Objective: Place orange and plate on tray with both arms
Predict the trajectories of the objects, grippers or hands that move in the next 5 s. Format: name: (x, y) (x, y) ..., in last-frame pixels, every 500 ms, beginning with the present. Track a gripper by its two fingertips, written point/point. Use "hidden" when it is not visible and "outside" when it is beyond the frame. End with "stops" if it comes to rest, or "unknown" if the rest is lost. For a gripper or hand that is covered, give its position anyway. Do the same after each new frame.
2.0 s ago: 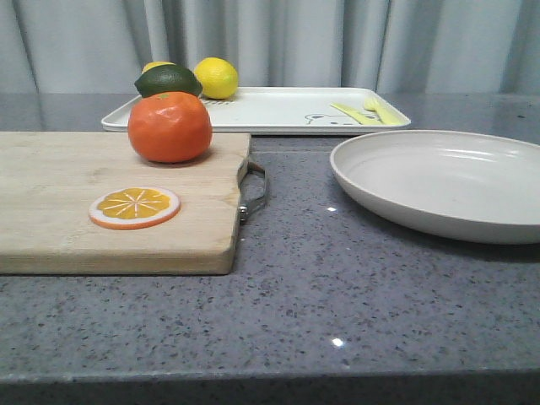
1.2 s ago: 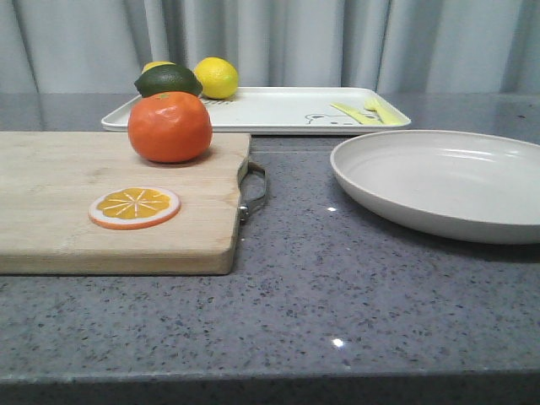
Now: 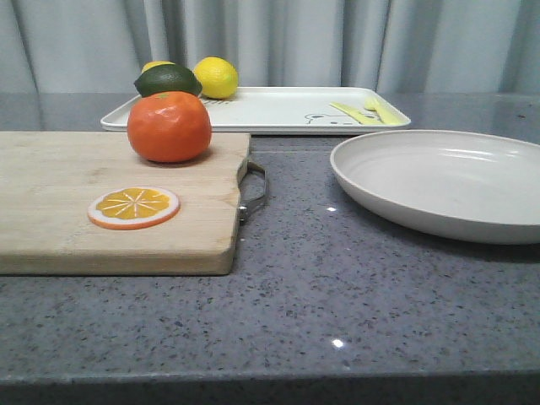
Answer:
whole orange: (170, 127) (170, 127) (170, 127) (170, 127) (170, 127) (170, 127) (170, 127) (174, 127) (284, 86) (434, 151) (453, 161)
robot's left gripper: outside outside outside (13, 22)/(54, 14) (159, 52)/(220, 44) (192, 108)/(252, 104) (187, 125)/(247, 123) (195, 125)/(238, 123) (320, 83)/(370, 78) (470, 142)/(532, 145) (481, 145)/outside

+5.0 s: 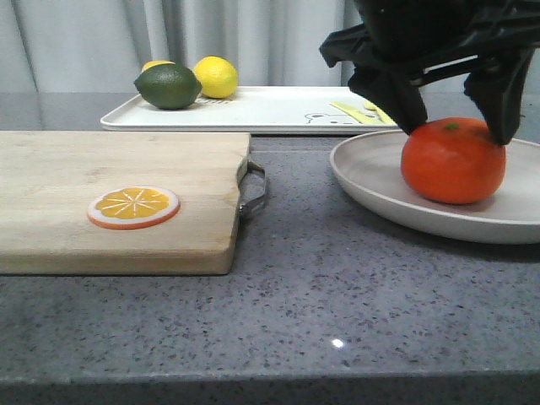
whole orange: (453, 161) (453, 161) (453, 161) (453, 161) (453, 161) (453, 161) (456, 160) (442, 148) (394, 123) (326, 53) (285, 57)
round white plate: (464, 186) (464, 186) (464, 186) (464, 186) (464, 186) (464, 186) (466, 185) (454, 172) (415, 143) (341, 72) (296, 72)
robot's left gripper: (481, 145)/outside (479, 128)/outside outside outside outside outside stops
robot's right gripper: outside outside outside outside outside outside outside outside (523, 145)/(528, 147) (428, 54)/(431, 55) (368, 76)/(370, 77)

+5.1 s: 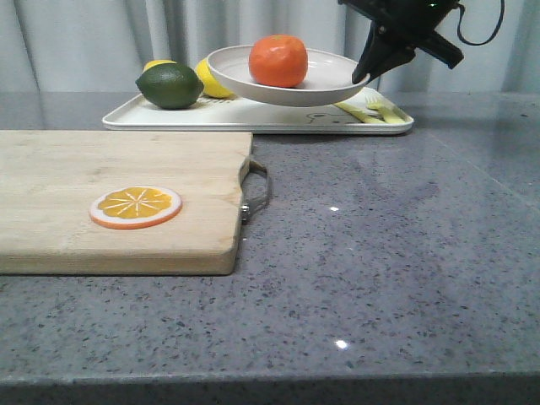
whole orange: (278, 62) (255, 84) (253, 85) (250, 94) stops
round white plate: (289, 76) (262, 94) (261, 94) (261, 103) stops
robot's right gripper: (363, 76)/(365, 77) (332, 100)/(334, 101) (330, 99)/(334, 101) (329, 81)/(342, 89) (348, 43)/(348, 43) outside outside outside outside outside outside

